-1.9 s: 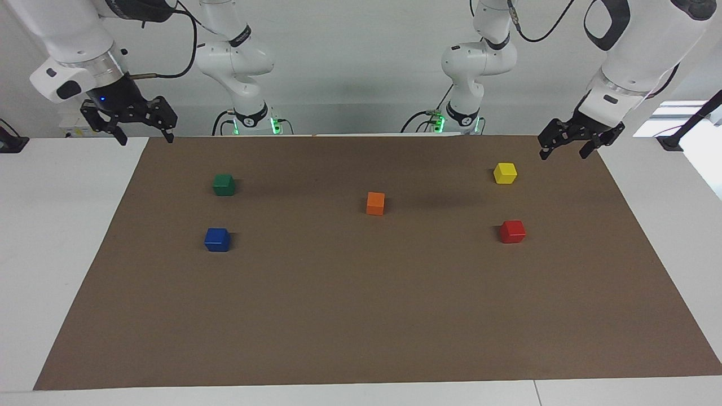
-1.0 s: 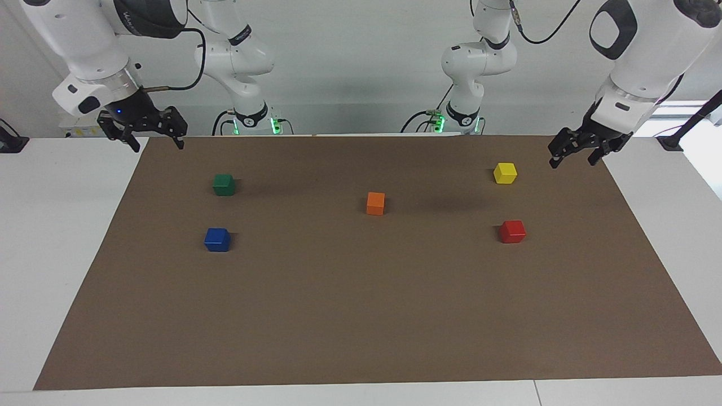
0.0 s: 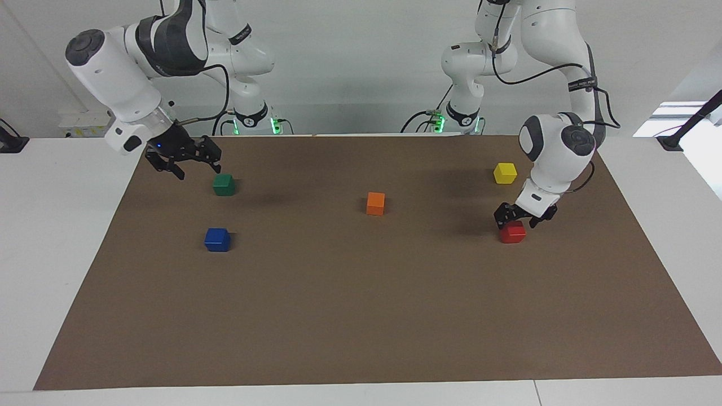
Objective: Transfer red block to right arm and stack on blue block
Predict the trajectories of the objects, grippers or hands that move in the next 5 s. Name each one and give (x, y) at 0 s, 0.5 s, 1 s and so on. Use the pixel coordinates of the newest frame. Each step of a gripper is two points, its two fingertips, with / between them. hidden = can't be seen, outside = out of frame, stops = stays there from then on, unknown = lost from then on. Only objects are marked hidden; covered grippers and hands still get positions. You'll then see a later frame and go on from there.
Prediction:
red block: (512, 231) (513, 231) (509, 225) (490, 198) (434, 146) (395, 121) (368, 115) (365, 122) (368, 126) (372, 128) (374, 129)
robot's left gripper: (503, 228)/(533, 225) (501, 234)/(531, 232) (506, 238)/(522, 234) (488, 207)/(500, 197) (434, 155)/(438, 142) (396, 131)/(395, 116) (370, 127)/(366, 112) (367, 136)/(362, 121) (371, 138)/(366, 124) (375, 139)/(368, 121) (425, 147)/(413, 122)
robot's right gripper: (183, 176)/(217, 170) (236, 198)/(256, 182) (279, 187)/(284, 163) (309, 169)/(296, 147) (339, 146)/(313, 128) (355, 139)/(325, 126) (371, 142)/(341, 129) (385, 133)/(355, 121) (383, 132)/(366, 124) (387, 135)/(370, 127) (388, 136)/(372, 127)

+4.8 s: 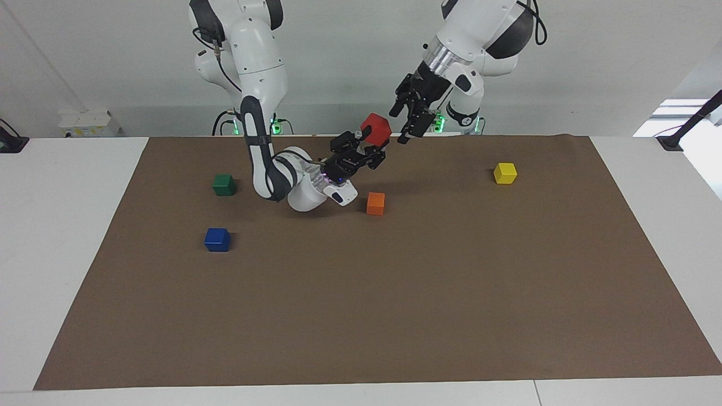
red block: (376, 130) (372, 129) (369, 129) (354, 128) (324, 148) (284, 167) (243, 185) (215, 208) (209, 227) (209, 238) (211, 237)
robot's left gripper: (401, 141)/(392, 116) (474, 161)/(463, 138) (504, 180)/(511, 160) (517, 175)/(545, 163) (529, 177)/(563, 171) (525, 175)/(559, 169) (528, 177)/(562, 171) (527, 176)/(563, 170) stops
robot's right gripper: (388, 136)/(372, 128) (390, 131)/(373, 121) (381, 138)/(369, 127) (362, 141)/(359, 126) (326, 162)/(333, 149) (280, 178)/(296, 170) (234, 191)/(254, 188) (204, 216)/(225, 217) (199, 234)/(219, 237) (197, 243)/(217, 247) (200, 243)/(219, 246)

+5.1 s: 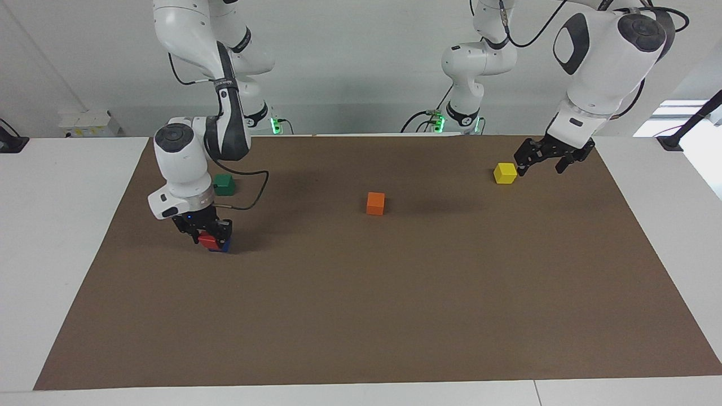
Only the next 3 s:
robot's right gripper: (198, 242)/(220, 246) (188, 236)/(221, 242) (161, 206)/(200, 207) (148, 146)/(191, 145) (135, 143)/(177, 139) (128, 152)/(171, 148) (133, 149)/(175, 145)

